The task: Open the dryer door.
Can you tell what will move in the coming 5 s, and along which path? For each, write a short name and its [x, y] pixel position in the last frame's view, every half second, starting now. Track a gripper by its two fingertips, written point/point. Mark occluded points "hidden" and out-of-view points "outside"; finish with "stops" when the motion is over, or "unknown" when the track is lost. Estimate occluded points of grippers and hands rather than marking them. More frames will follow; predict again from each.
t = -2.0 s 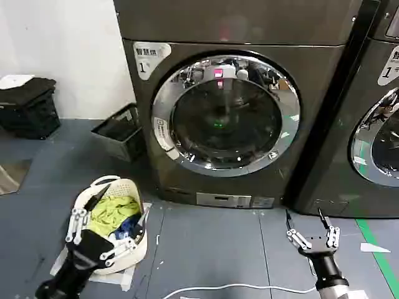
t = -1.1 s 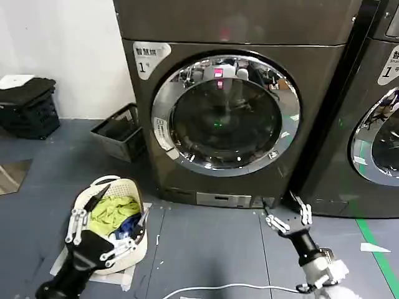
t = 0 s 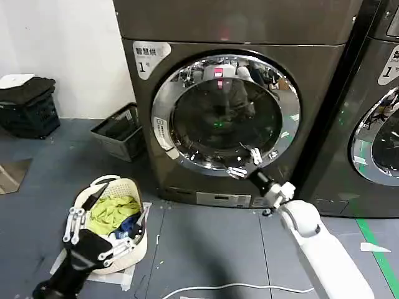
round chrome-rimmed dryer door: [226, 116] [226, 116] [226, 116] [226, 116] [226, 116] [225, 117] [224, 122] [224, 129] [227, 141] [233, 150] [239, 157]
robot's left gripper: [117, 182]/[154, 206] [112, 180]/[149, 205] [110, 180]/[146, 205] [107, 180]/[144, 204] [107, 180]/[144, 204] [104, 180]/[142, 203] [104, 176]/[142, 200] [101, 174]/[135, 196] [95, 164]/[126, 184] [107, 152]/[134, 172] [131, 145]/[154, 167]
robot's right gripper: [211, 150]/[230, 136] [188, 143]/[205, 127] [169, 140]/[185, 124] [159, 138]/[174, 121] [149, 140]/[163, 122] [139, 148]/[152, 128] [137, 159]/[148, 137] [147, 181]/[154, 154] [163, 210]/[163, 176] [185, 229]/[183, 192] [226, 218]/[230, 183]

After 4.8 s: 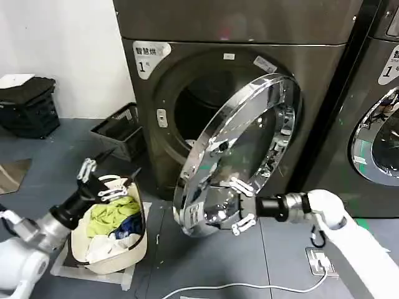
round chrome-rimmed dryer door: [238, 155] [242, 160] [248, 166] [285, 177] [321, 188] [355, 192] [372, 177] [375, 166] stops
robot's left gripper: [118, 146]/[143, 168] [153, 146]/[173, 169] [197, 162]/[214, 188] [225, 168]/[240, 196] [265, 169]/[279, 198] [319, 179]/[333, 210] [355, 176]/[370, 208] [343, 180]/[355, 212] [283, 202]/[286, 234] [200, 230]/[188, 248] [125, 234]/[105, 234]
robot's right gripper: [207, 225]/[208, 188] [266, 202]/[277, 172] [394, 192]/outside outside outside outside outside outside outside outside outside

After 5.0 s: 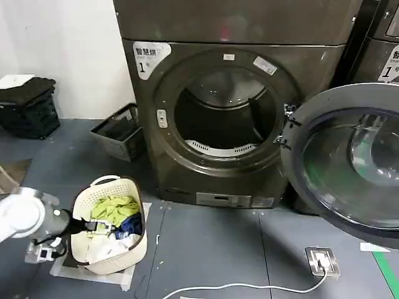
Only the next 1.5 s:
robot's left gripper: [125, 234]/[105, 234] [115, 220]/[94, 217] stops

